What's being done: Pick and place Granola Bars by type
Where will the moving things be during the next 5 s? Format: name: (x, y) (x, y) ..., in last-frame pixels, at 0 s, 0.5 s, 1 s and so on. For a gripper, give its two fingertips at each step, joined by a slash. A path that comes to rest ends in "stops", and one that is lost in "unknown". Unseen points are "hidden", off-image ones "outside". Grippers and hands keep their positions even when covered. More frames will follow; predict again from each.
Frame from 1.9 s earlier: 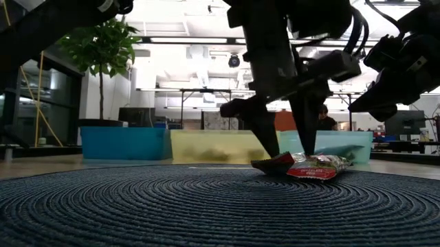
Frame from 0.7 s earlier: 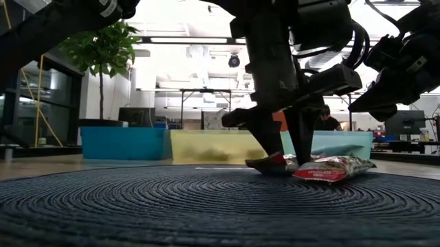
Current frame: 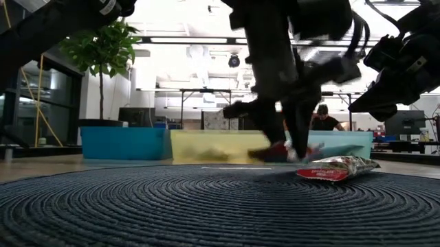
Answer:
dark red wrapped granola bar: (283, 152) (289, 82) hidden hidden hidden hidden hidden hidden hidden (176, 40) (163, 85)
robot's left gripper: (288, 159)/(301, 157) (295, 90)/(306, 85) outside outside outside outside outside outside outside (178, 43)/(184, 43) (160, 83)/(163, 84)

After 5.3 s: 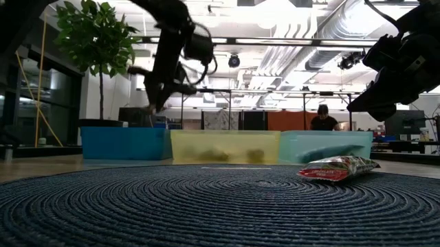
robot's left gripper: (154, 109)/(157, 110) (146, 135)/(154, 137) (147, 136)/(157, 138) (172, 110)/(181, 108) (221, 20)/(223, 10) outside outside outside outside outside (326, 41)/(348, 22)

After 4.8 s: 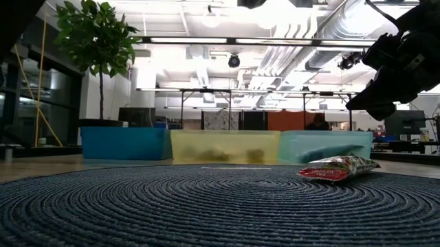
red and silver chocolate chip granola bar: (338, 168) (338, 168) (338, 168) (338, 168) (338, 168) (338, 168) (338, 168) (339, 168) (341, 167) (343, 157) (340, 104)
robot's left gripper: outside (332, 80)/(356, 64) (335, 114)/(360, 101) (331, 134)/(355, 124) (314, 140)/(351, 125) (319, 145)/(358, 132) (315, 168)/(356, 160) (321, 174)/(364, 166) (329, 173)/(352, 170) (338, 170)/(349, 168) (337, 117)/(346, 113)

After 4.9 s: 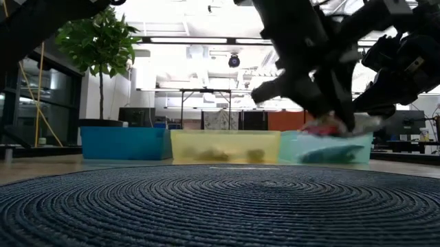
red and silver chocolate chip granola bar: (342, 126) (332, 16) hidden hidden hidden hidden hidden hidden (169, 65) (154, 110) hidden
robot's left gripper: (339, 133)/(349, 130) (329, 30)/(337, 24) outside outside outside outside outside outside (171, 71)/(175, 71) (157, 113)/(161, 113) (147, 134)/(151, 134)

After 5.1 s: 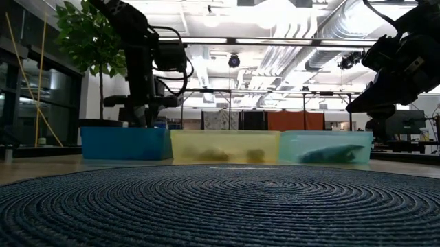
robot's left gripper: (147, 135)/(151, 135) (147, 135)/(152, 135) (148, 136)/(153, 136) (149, 136)/(158, 136) (185, 119)/(196, 114) (240, 21)/(242, 6) outside outside (129, 56)/(126, 42) (137, 66)/(135, 60) (125, 92)/(125, 92)

